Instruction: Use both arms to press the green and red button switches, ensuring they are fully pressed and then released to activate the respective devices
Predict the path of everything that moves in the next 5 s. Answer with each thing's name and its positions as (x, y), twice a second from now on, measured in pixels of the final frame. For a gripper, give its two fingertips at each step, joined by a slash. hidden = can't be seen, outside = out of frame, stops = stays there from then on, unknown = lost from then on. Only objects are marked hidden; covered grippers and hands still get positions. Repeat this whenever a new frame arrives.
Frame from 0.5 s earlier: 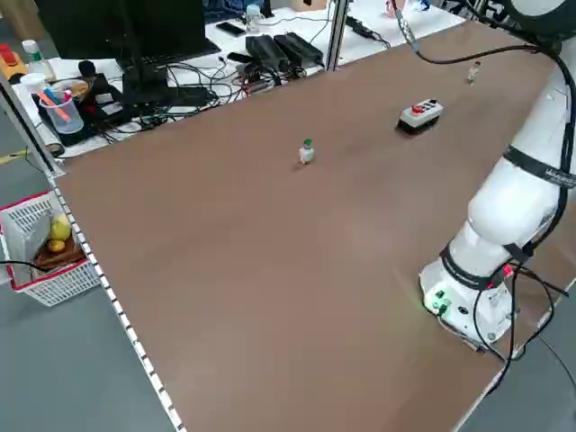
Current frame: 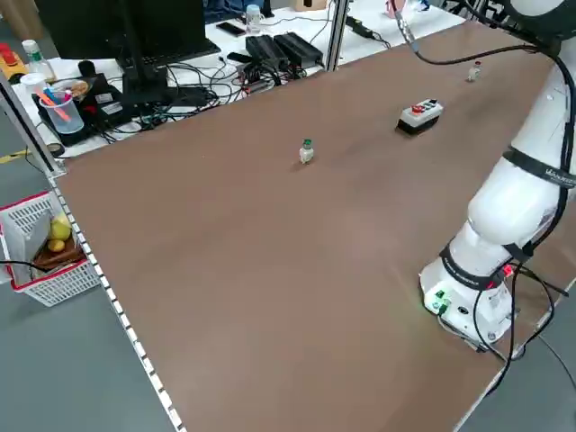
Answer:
gripper: outside outside outside (308, 104)/(311, 105) (307, 120)/(310, 121) (306, 131)/(309, 132) (306, 135)/(309, 136) (305, 140)/(309, 141) stops

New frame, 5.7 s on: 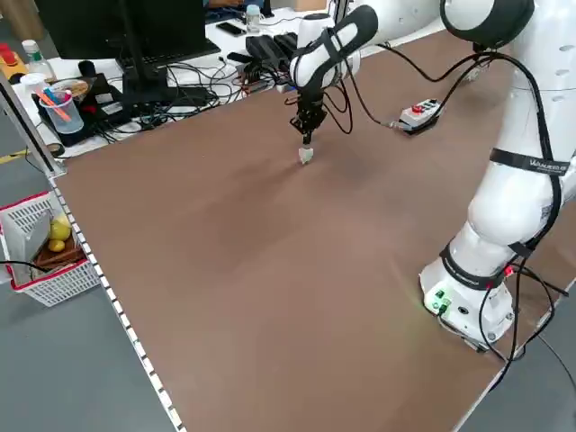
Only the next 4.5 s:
gripper: (305, 143)/(309, 144) (305, 135)/(309, 136) (305, 127)/(309, 128) (305, 120)/(309, 121) outside outside outside outside outside outside

